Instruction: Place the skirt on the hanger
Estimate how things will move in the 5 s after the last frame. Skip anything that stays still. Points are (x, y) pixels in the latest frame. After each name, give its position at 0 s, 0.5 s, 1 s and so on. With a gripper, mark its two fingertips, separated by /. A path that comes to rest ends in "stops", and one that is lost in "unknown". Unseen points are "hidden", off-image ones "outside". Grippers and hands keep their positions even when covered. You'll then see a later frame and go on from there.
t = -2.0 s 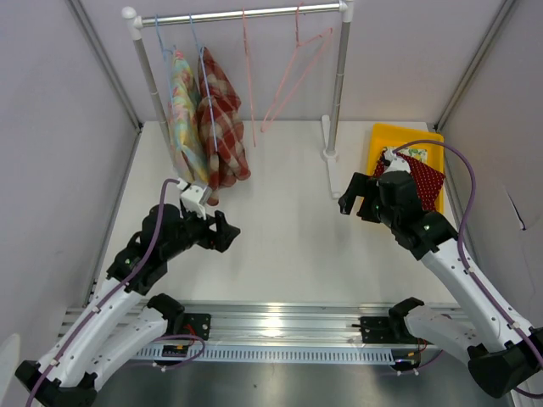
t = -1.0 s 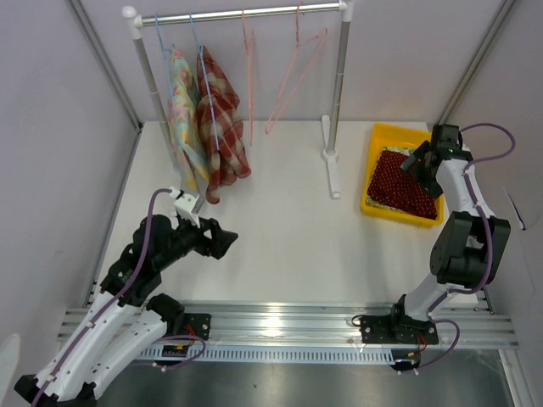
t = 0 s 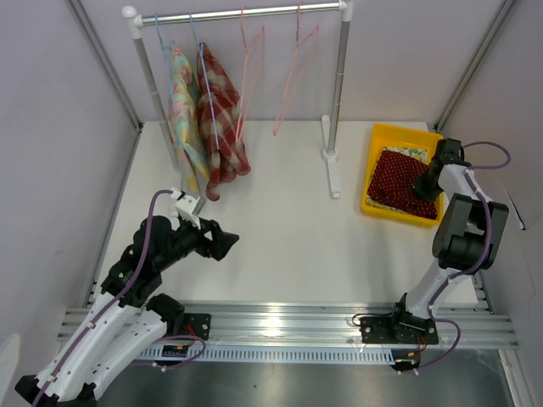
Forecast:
red polka-dot skirt: (402, 185) (401, 177) (384, 163) (351, 185) (336, 186) (338, 187) (338, 188) (329, 190) (307, 199) (301, 203) (292, 182)
robot's left gripper: (218, 225)/(238, 236) (218, 225)/(238, 235) (218, 225)/(238, 235) (236, 226)/(252, 235) (272, 222)/(287, 234) (285, 216)/(301, 229) (294, 218)/(304, 225) (283, 204)/(283, 204) (242, 184)/(242, 184) (235, 165)/(235, 165) (239, 138)/(239, 138)
robot's right gripper: (417, 196)/(418, 197) (425, 137)/(425, 137) (387, 103)/(387, 103) (344, 118)/(344, 118) (334, 124)/(334, 124) (335, 126)/(335, 126) (336, 128)/(336, 128) (347, 128)/(347, 128) (367, 135)/(367, 135) (362, 146)/(362, 146) (353, 127)/(353, 127)

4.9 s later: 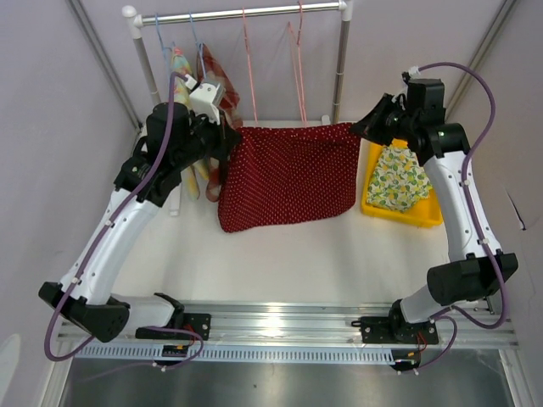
red polka-dot skirt: (290, 176) (297, 203) (295, 194) (291, 184) (291, 194) (293, 208) (292, 221) (290, 228) (292, 233) stops
robot's left gripper: (240, 135)/(240, 135) (247, 217)/(247, 217) (241, 218)/(241, 218) (223, 144)/(223, 144) (212, 159)/(212, 159) (230, 155)/(230, 155) (228, 186)/(228, 186) (240, 245)/(240, 245) (240, 249)/(247, 250) (234, 199)/(246, 205) (231, 78)/(250, 80)
robot's right gripper: (353, 129)/(353, 129) (350, 209)/(350, 209) (352, 203)/(352, 203) (354, 136)/(354, 136) (362, 140)/(362, 140) (342, 141)/(342, 141) (333, 181)/(333, 181) (341, 231)/(341, 231) (346, 232)/(347, 232) (343, 215)/(358, 226) (349, 200)/(365, 210)

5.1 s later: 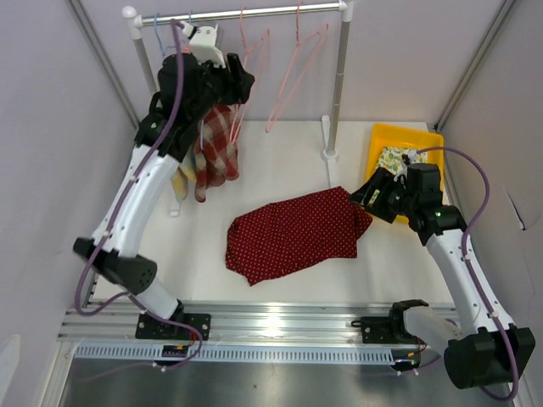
pink wire hanger: (249, 81) (249, 81) (252, 79) (246, 74) (239, 96) (232, 159) (253, 225) (291, 250) (306, 255) stops
robot's left gripper: (235, 75)/(254, 78) (245, 76)/(259, 78) (251, 76)/(251, 76) (243, 62)/(243, 62) (235, 89)/(235, 89) (217, 162)/(217, 162) (246, 228)/(246, 228) (291, 257)/(291, 257) (303, 256)/(303, 256) stops
robot's right gripper: (350, 197)/(366, 207) (351, 191)/(367, 200) (353, 192)/(366, 199) (353, 193)/(366, 200) (355, 196)/(368, 202) (357, 201)/(372, 207) (360, 205)/(375, 210) (355, 225)/(368, 229) (350, 247)/(361, 251) (346, 250)/(356, 254) (346, 253)/(357, 257)

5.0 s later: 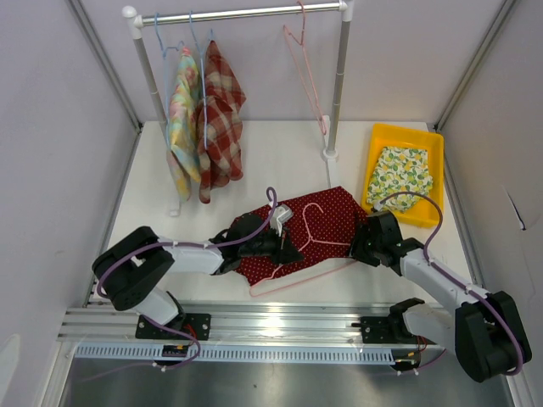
pink wire hanger: (308, 255) (307, 254) (304, 250) (302, 246) (302, 245) (302, 244) (299, 240) (296, 238) stops
robot's left gripper: (303, 257)/(303, 257) (301, 257)/(301, 257) (299, 252)/(299, 252) (299, 248)/(299, 248) (297, 246)/(297, 246) (297, 246)/(297, 246) (294, 242)/(294, 242) (289, 240)/(289, 240) stops
robot's right gripper: (346, 253)/(357, 257) (349, 253)/(355, 255) (350, 231)/(352, 231) (351, 230)/(354, 231) (347, 252)/(359, 256) (350, 250)/(353, 252) (351, 232)/(354, 233) (352, 221)/(355, 222) (347, 225)/(356, 228) (343, 248)/(358, 253) (346, 235)/(350, 236)

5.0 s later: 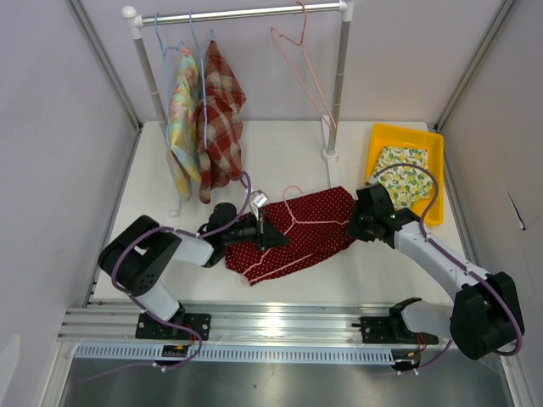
red polka-dot skirt: (292, 234) (292, 234) (293, 233) (298, 231) (304, 232) stops
robot's left gripper: (290, 240)/(290, 240) (288, 238)/(288, 238) (282, 238)/(282, 238) (280, 235)/(280, 235) (284, 242)/(284, 242) (280, 244)/(280, 244) (277, 244)/(277, 244) (279, 242)/(279, 242) stops
robot's right gripper: (345, 232)/(349, 233) (347, 230)/(350, 231) (350, 224)/(351, 224) (356, 213)/(357, 214) (354, 202)/(354, 202) (356, 218)/(361, 220) (315, 239)/(333, 239) (263, 269)/(277, 262) (254, 272)/(261, 268) (259, 263)/(260, 263) (260, 256)/(261, 256)

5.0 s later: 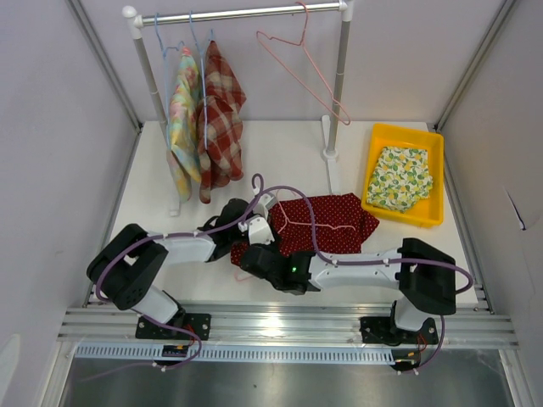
red polka-dot skirt: (304, 233) (301, 238) (298, 242) (295, 249) (294, 248) (293, 249) (283, 249) (277, 248) (273, 246) (280, 238) (274, 231)
pink wire hanger: (290, 239) (290, 234) (288, 228) (284, 224) (280, 216) (280, 214) (279, 213) (277, 212) (276, 211) (273, 209) (267, 200)
robot's left gripper: (281, 239)/(281, 239) (280, 234)/(280, 234) (277, 226)/(277, 226) (271, 221)/(271, 221) (270, 213)/(270, 213) (273, 215)/(273, 215) (270, 218)/(270, 218) (269, 214)/(269, 214) (269, 215)/(269, 215) (262, 210)/(262, 210) (260, 203)/(260, 203)
robot's right gripper: (261, 256)/(261, 256) (261, 253)/(262, 253) (262, 269)/(263, 269) (276, 298)/(277, 297) (283, 308)/(288, 304) (303, 229)/(326, 227) (337, 203)/(355, 207) (331, 213)/(347, 214) (333, 203)/(335, 203) (353, 193)/(353, 193) (334, 199)/(347, 199)

